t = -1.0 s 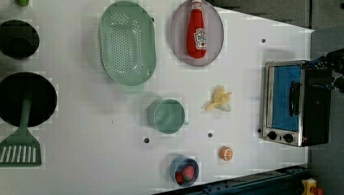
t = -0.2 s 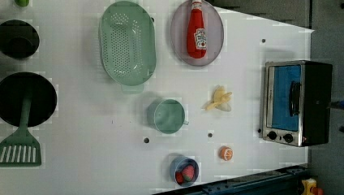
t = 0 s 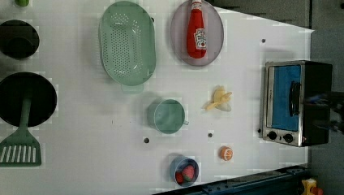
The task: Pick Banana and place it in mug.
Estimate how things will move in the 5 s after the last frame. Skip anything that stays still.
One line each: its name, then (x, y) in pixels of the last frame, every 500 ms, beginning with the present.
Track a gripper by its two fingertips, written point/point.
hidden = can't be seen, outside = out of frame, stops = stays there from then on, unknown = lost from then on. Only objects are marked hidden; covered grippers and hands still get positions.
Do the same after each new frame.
peeled toy banana: (219, 100) (219, 100) (219, 100) (219, 100) (217, 98) (238, 96) (282, 93) (279, 106) (216, 119) (202, 114) (188, 109)
robot gripper: (304, 101)/(314, 123) (244, 105)/(260, 116) (228, 104)/(233, 105) (214, 109)/(217, 108) (213, 107)/(216, 107) (234, 106)/(237, 106) (280, 106)/(282, 108) (274, 121)/(277, 121) (211, 133)/(215, 133) (197, 125)/(202, 125) (184, 116)/(188, 117)

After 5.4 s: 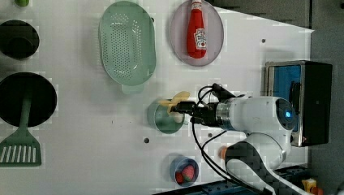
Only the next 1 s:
peeled toy banana: (176, 105) (170, 111) (166, 116)
robot gripper: (171, 108)/(176, 110) (241, 107)/(249, 121) (293, 106)/(304, 130)

